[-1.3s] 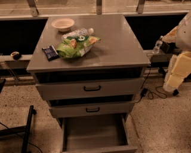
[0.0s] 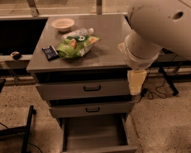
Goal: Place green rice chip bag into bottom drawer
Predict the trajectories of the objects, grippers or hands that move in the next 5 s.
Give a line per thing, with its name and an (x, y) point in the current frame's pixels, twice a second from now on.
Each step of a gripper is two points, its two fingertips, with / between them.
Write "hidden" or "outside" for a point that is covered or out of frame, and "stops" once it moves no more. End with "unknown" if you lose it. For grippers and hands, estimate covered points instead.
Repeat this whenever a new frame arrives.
green rice chip bag: (77, 47) (77, 47) (77, 47) (77, 47) (77, 47) (77, 48) (77, 49) (85, 52) (103, 53) (108, 66) (113, 80)
robot gripper: (118, 46)/(135, 94) (110, 41)/(128, 87) (101, 37)/(121, 81) (83, 34)/(106, 72) (70, 31)/(93, 65) (69, 36)/(87, 62) (68, 41)/(81, 59) (80, 44)/(88, 58) (98, 45)/(105, 59) (102, 60)/(107, 73) (105, 75)/(110, 87)

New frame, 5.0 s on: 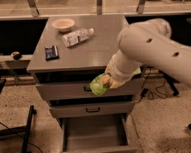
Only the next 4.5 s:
green rice chip bag: (113, 80) (110, 95) (107, 110) (105, 117) (103, 123) (104, 125) (104, 122) (103, 129) (103, 132) (104, 133)
robot gripper: (105, 75)/(110, 87) (105, 90)/(107, 99) (105, 105)/(105, 111) (105, 111)/(104, 116) (104, 117)/(103, 121) (106, 119)/(105, 122) (110, 120)/(108, 123) (108, 125)/(107, 128) (108, 127)/(106, 130) (107, 128)/(106, 130)

